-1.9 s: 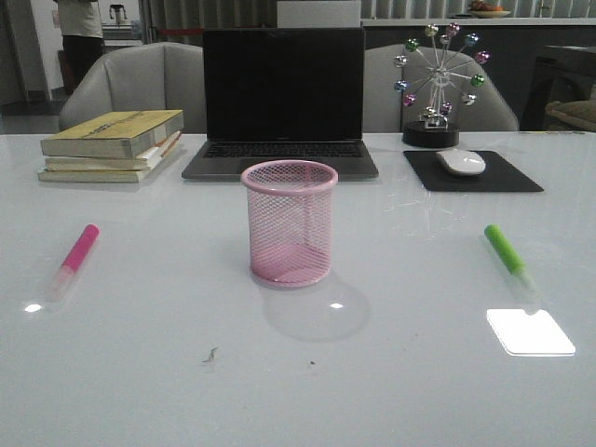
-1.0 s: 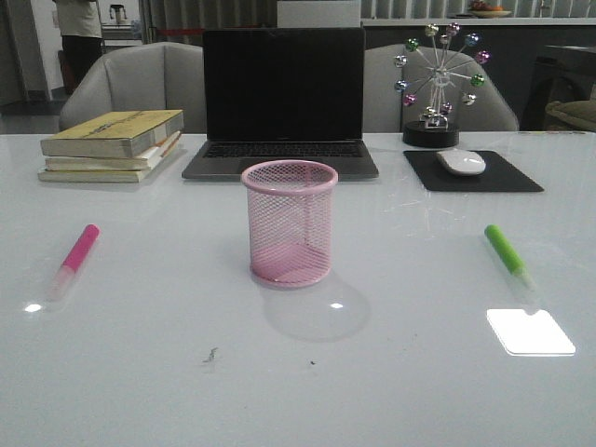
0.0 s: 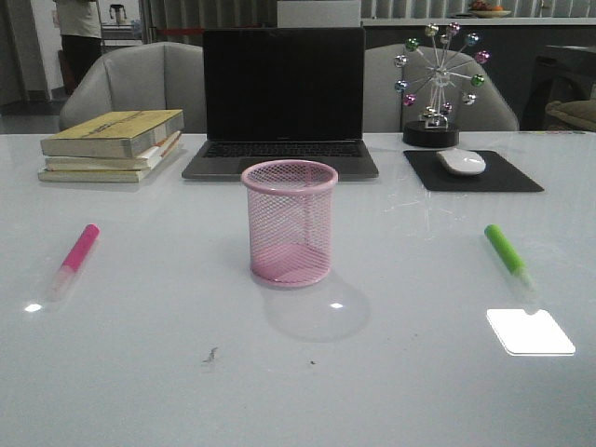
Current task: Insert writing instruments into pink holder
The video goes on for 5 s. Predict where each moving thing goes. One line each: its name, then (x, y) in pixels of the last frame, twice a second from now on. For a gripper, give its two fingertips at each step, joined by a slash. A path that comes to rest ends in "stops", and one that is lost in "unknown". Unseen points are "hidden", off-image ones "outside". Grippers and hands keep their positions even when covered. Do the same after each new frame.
green highlighter pen: (512, 262) (512, 262) (512, 262) (512, 262) (515, 261) (520, 260) (516, 241) (429, 74) (294, 61) (289, 147) (284, 204)
robot's right gripper: outside outside outside (503, 174)/(551, 176) (494, 247)/(540, 248) (488, 259)/(532, 260) (498, 254)/(523, 253) (422, 51)/(446, 50) (271, 34)/(296, 32) (268, 132)/(291, 128) (261, 110)/(304, 105)

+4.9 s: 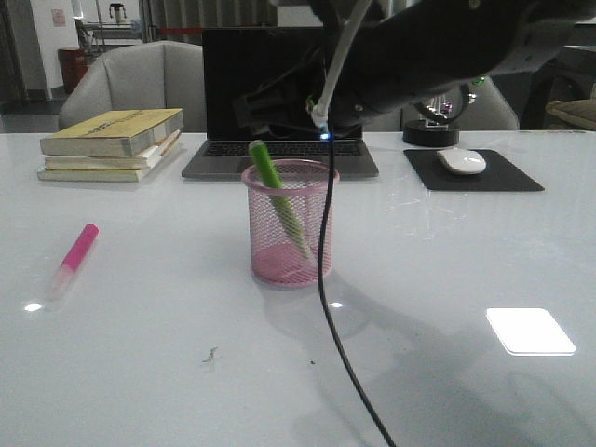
pink highlighter pen: (73, 262) (73, 262) (73, 262) (73, 262) (73, 262) (73, 262) (73, 262) (72, 262) (68, 261) (140, 214) (253, 71)
robot's left gripper: outside outside outside outside outside (58, 151)/(92, 149) (68, 229)/(102, 226) (70, 256)/(103, 253) (74, 261)/(93, 259) (148, 203)/(165, 202) (262, 22)/(280, 19)
robot's right gripper: (259, 123)/(301, 117) (404, 7)/(448, 4) outside outside outside outside outside outside outside outside outside

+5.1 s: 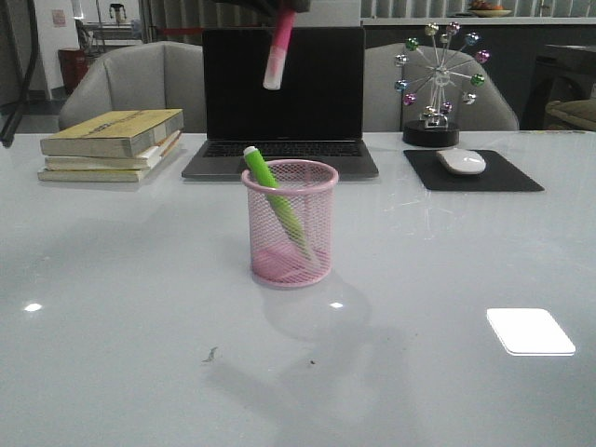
green highlighter pen: (283, 208) (283, 208) (283, 194) (277, 202) (280, 207) stops
pink highlighter pen: (283, 34) (289, 106) (299, 185) (298, 203) stops
robot's left gripper: (285, 8)/(304, 3) (289, 66)/(309, 61) (287, 100)/(328, 92) outside outside outside outside stops

